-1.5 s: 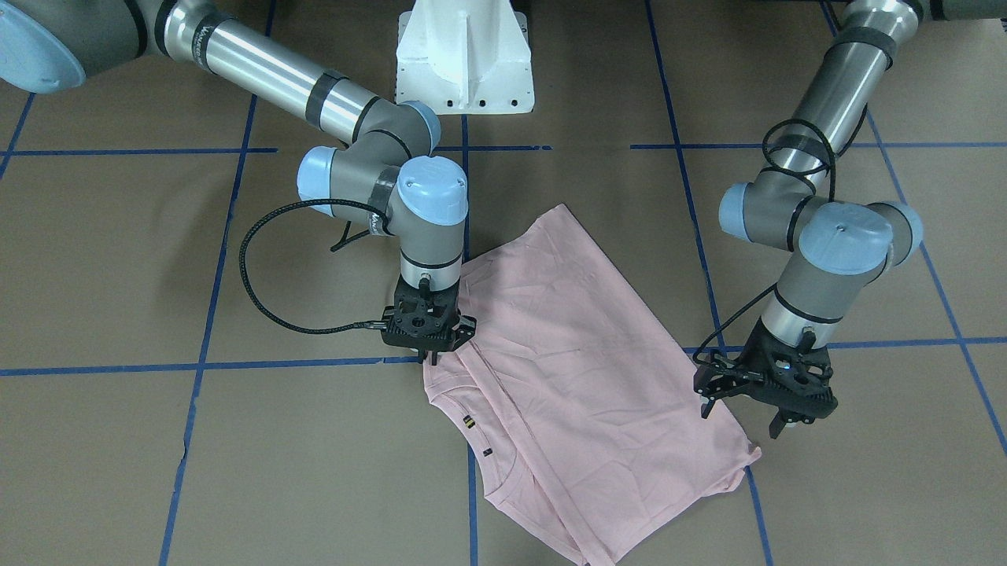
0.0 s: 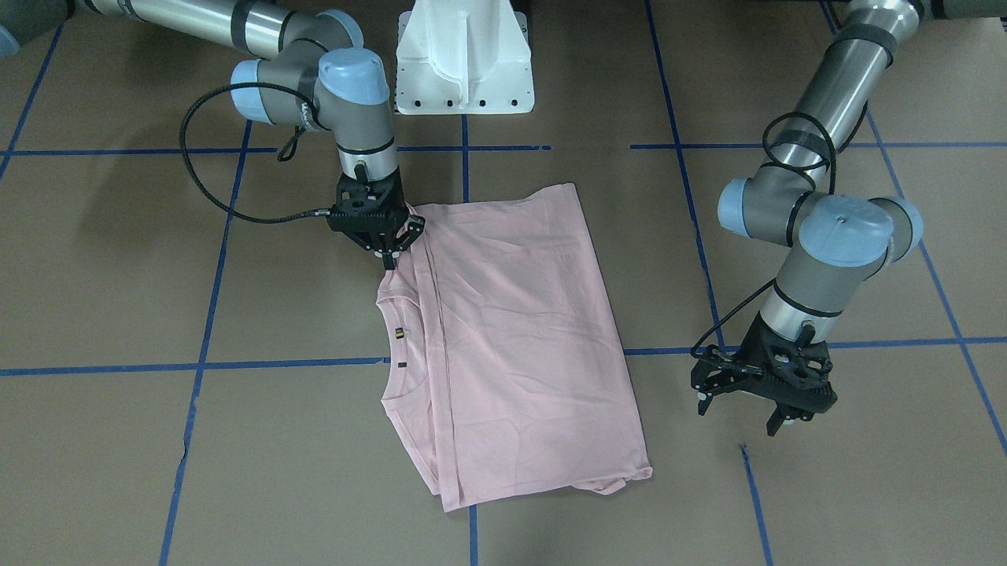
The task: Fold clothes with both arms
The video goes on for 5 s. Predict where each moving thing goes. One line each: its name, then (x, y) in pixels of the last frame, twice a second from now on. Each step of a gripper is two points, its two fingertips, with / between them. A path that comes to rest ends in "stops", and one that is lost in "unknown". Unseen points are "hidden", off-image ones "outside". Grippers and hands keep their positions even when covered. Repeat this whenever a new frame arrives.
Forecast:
pink T-shirt: (511, 346) (501, 338) (490, 329) stops
robot's left gripper: (766, 432)/(703, 413) (762, 431)/(699, 412) (731, 400)/(670, 382) (646, 283)/(596, 267) (623, 205)/(578, 194) (588, 192)/(559, 191) (577, 184)/(549, 184) (570, 177)/(544, 177) (557, 177)/(552, 177) (562, 177)/(549, 177) (577, 178)/(548, 180)
robot's right gripper: (392, 271)/(391, 271) (382, 236)/(382, 236) (381, 217)/(350, 218) (367, 193)/(314, 197) stops

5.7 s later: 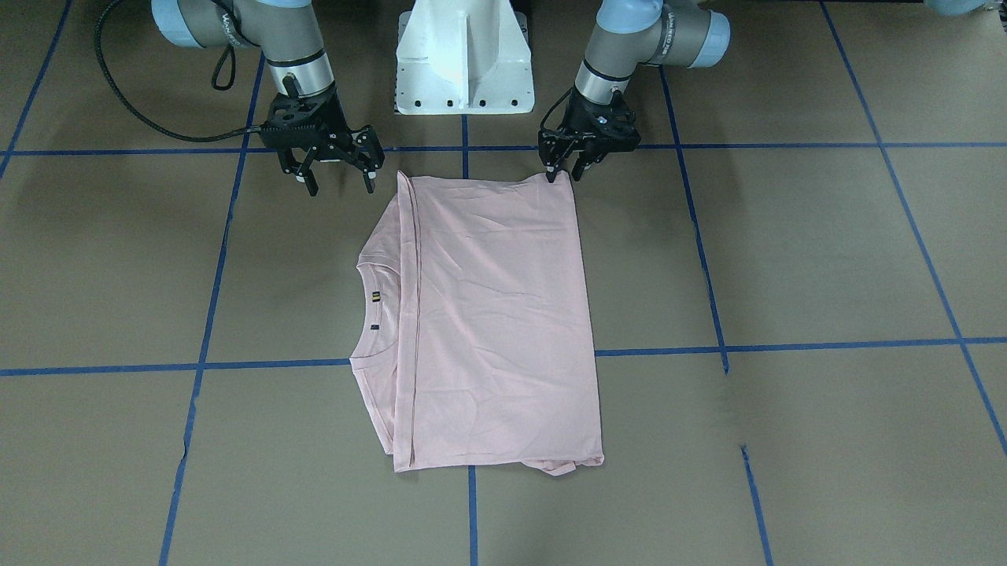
robot's right gripper: (370, 192)/(318, 195) (370, 191)/(318, 194) (393, 182)/(347, 181) (421, 182)/(385, 176) (431, 187)/(397, 181) (431, 191)/(399, 184) (433, 193)/(401, 186) (433, 194)/(401, 187) (432, 194)/(402, 187) (428, 194)/(408, 189) (428, 193)/(418, 191)

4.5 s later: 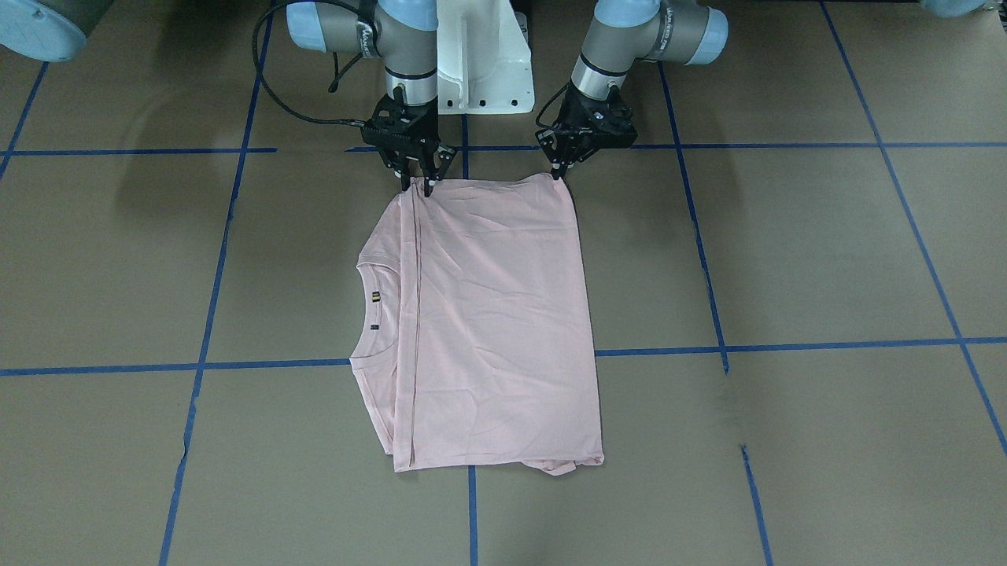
pink T-shirt: (485, 325) (485, 325) (478, 288) (471, 246) (467, 227) (467, 236) (467, 244) (467, 249) stops
robot's left gripper: (555, 179)/(555, 179) (555, 179)/(554, 179) (553, 177)/(552, 177) (548, 127)/(547, 127) (554, 51)/(554, 51) (547, 99)/(547, 99) (560, 170)/(559, 170) (565, 224)/(565, 224) (569, 270)/(568, 271) (576, 277)/(564, 277) (609, 271)/(558, 265)
robot's right gripper: (428, 194)/(408, 189) (427, 193)/(418, 191) (423, 194)/(421, 194) (407, 151)/(404, 151) (383, 75)/(380, 74) (390, 117)/(387, 116) (391, 182)/(388, 181) (400, 239)/(397, 238) (406, 275)/(403, 275) (414, 289)/(401, 286) (454, 267)/(402, 262)

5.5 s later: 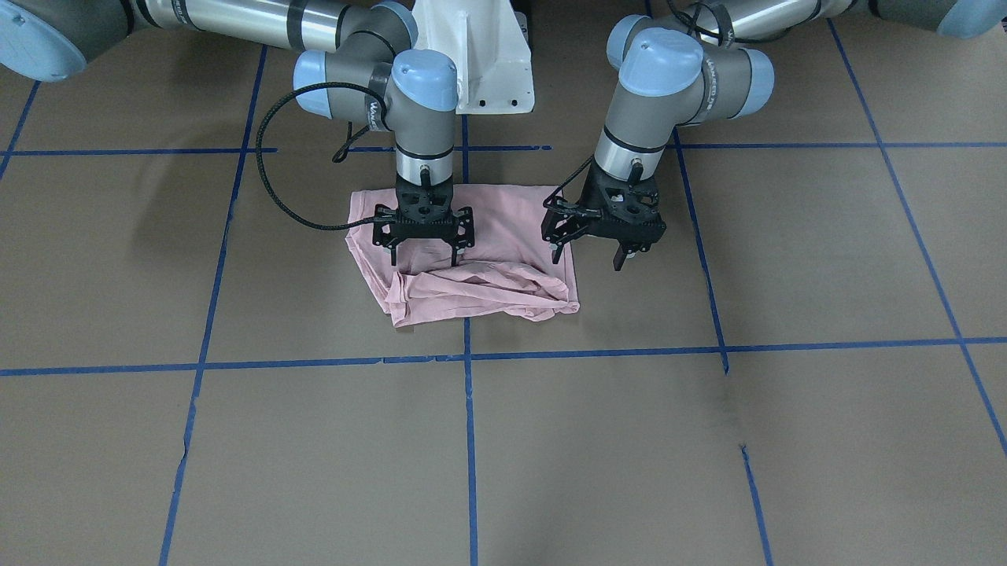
robot's left gripper: (613, 269)/(557, 263) (613, 269)/(556, 262) (610, 271)/(554, 266) (568, 257)/(516, 255) (565, 272)/(514, 272) (628, 330)/(573, 333) (667, 344)/(606, 340) (766, 293)/(695, 279) (908, 274)/(827, 256) (958, 267)/(879, 253) outside/(959, 252)
robot's right gripper: (451, 264)/(397, 263) (404, 331)/(346, 328) (370, 387)/(305, 385) (381, 381)/(315, 382) (379, 380)/(313, 381) (372, 380)/(307, 380) (360, 365)/(295, 367) (264, 348)/(194, 360) (77, 344)/outside outside outside

